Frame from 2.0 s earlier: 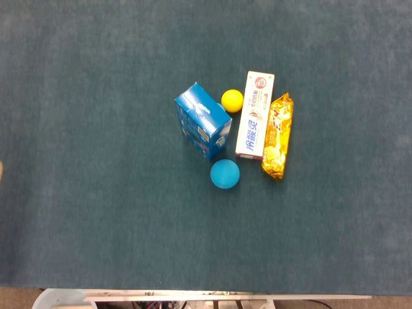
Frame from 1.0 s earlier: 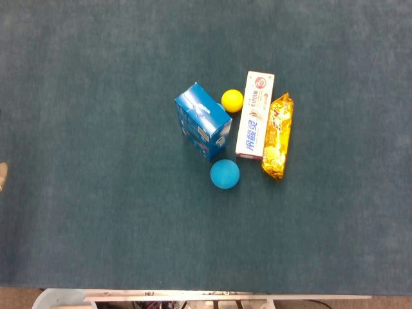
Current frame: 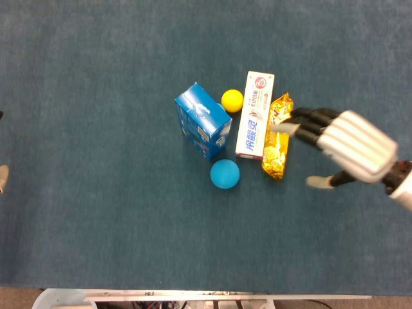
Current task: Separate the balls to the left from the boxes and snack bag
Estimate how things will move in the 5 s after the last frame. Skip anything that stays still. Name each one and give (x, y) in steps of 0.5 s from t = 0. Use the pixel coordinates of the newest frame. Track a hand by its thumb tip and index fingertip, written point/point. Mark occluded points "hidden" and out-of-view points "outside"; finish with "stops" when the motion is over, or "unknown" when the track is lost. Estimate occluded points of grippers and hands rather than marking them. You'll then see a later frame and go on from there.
blue Oreo box: (203, 121) (203, 121) (203, 121) (207, 118) (218, 108) (224, 101) (215, 106) (211, 108) (211, 108) (211, 108) (207, 108)
yellow ball: (232, 101) (232, 101) (232, 101) (233, 100) (233, 99) hidden (237, 70) (237, 70) hidden (237, 70) hidden
right robot hand: (308, 181)/(272, 129) (261, 206)/(211, 165) (224, 215)/(170, 181) (220, 209)/(169, 175) (230, 202)/(182, 166) (239, 185)/(194, 144) (252, 151)/(211, 100) (255, 118)/(220, 62) (260, 114)/(218, 65) (258, 114)/(214, 67) (251, 113)/(214, 71)

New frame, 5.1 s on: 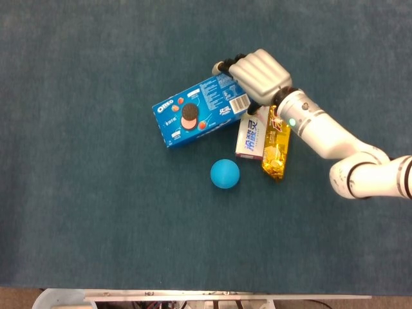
blue Oreo box: (205, 108) (212, 100) (291, 87) (344, 83) (342, 87) (323, 109) (319, 126) stops
right robot hand: (250, 113)/(214, 72) (256, 110)/(221, 62) (332, 105)/(308, 49) (381, 106)/(366, 48) (379, 111)/(365, 53) (360, 130)/(342, 76) (357, 138)/(337, 84) (356, 121)/(337, 60) (338, 108)/(317, 53) (296, 135)/(265, 94) (257, 174)/(214, 144)

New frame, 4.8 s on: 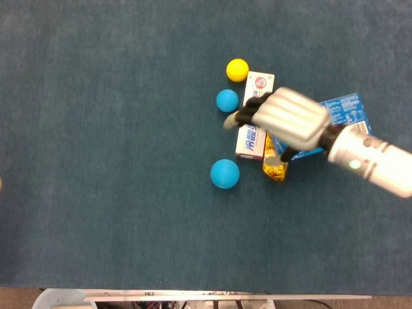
large blue ball: (225, 174) (225, 174) (225, 174) (225, 174) (222, 172) (211, 164) (199, 155) (200, 156) (203, 157) stops
right robot hand: (267, 161)/(225, 126) (243, 194)/(196, 170) (238, 198)/(194, 176) (240, 191)/(199, 168) (234, 185)/(201, 165) (217, 179)/(188, 157) (191, 167)/(162, 144) (190, 148)/(161, 123) (216, 120)/(196, 77) (218, 91)/(219, 40) (225, 84)/(231, 34)

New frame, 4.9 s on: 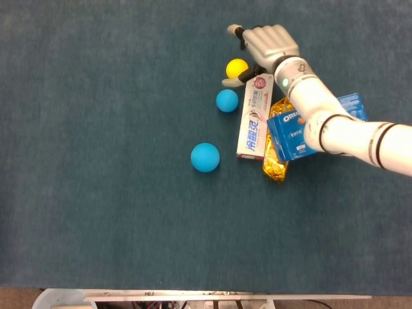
blue Oreo box: (319, 127) (319, 127) (319, 127) (319, 127) (319, 127) (319, 127) (319, 127) (319, 127) (320, 128) (330, 135) (339, 140)
yellow ball: (237, 70) (237, 70) (220, 85) (207, 99) (196, 116) (191, 122) (185, 131) (181, 138) (178, 144) stops
small blue ball: (227, 100) (227, 100) (225, 110) (218, 126) stops
right robot hand: (224, 82)/(230, 31) (229, 91)/(238, 45) (211, 104)/(218, 61) (198, 117)/(202, 72) (189, 132)/(187, 88) (194, 126)/(187, 75) (263, 116)/(235, 49) (269, 139)/(244, 76) (275, 163)/(252, 103) (295, 175)/(274, 114) (312, 185)/(291, 124)

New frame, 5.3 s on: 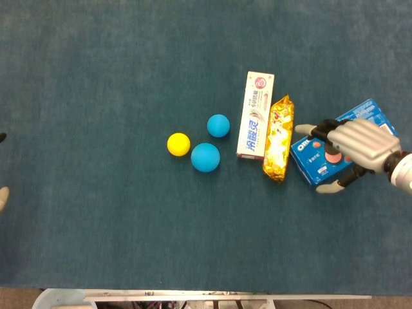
yellow ball: (178, 144) (178, 144) (178, 144) (178, 144) (178, 144) (178, 144) (178, 144) (179, 145) (181, 145) (169, 139) (131, 128)
left robot hand: (5, 189)/(4, 135) (23, 178)/(30, 126) (57, 170)/(71, 120) (98, 159)/(120, 118) (121, 153)/(142, 124) (132, 154)/(151, 126) (152, 156)/(170, 129) (165, 155)/(182, 132) (173, 156)/(188, 135) (163, 150)/(176, 129) (126, 140)/(138, 118)
right robot hand: (318, 189)/(297, 129) (336, 143)/(314, 74) (361, 118)/(348, 39) (369, 119)/(358, 39) (373, 121)/(363, 41) (381, 132)/(368, 55) (394, 145)/(386, 69) (401, 151)/(396, 74) (405, 152)/(401, 76) (404, 153)/(401, 76) (400, 153)/(397, 76)

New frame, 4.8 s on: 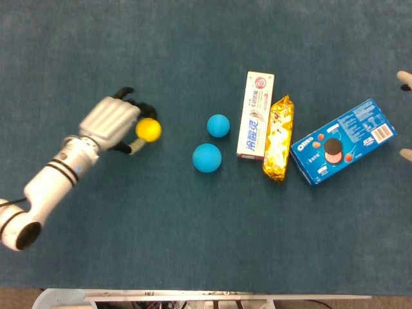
yellow ball: (148, 129) (105, 127) (104, 130) hidden (103, 131) stops
large blue ball: (207, 158) (207, 158) (207, 158) (207, 158) (207, 158) (207, 158) (207, 158) (207, 158) (209, 163) (206, 159) (189, 145)
left robot hand: (143, 140)/(156, 119) (101, 139)/(111, 116) (100, 139)/(115, 111) (123, 148)/(141, 114) (162, 171)/(185, 138) (187, 175)/(210, 146) (195, 174)/(218, 146) (198, 173)/(220, 147) (205, 175)/(225, 151) (202, 172)/(219, 149) (185, 159)/(202, 136)

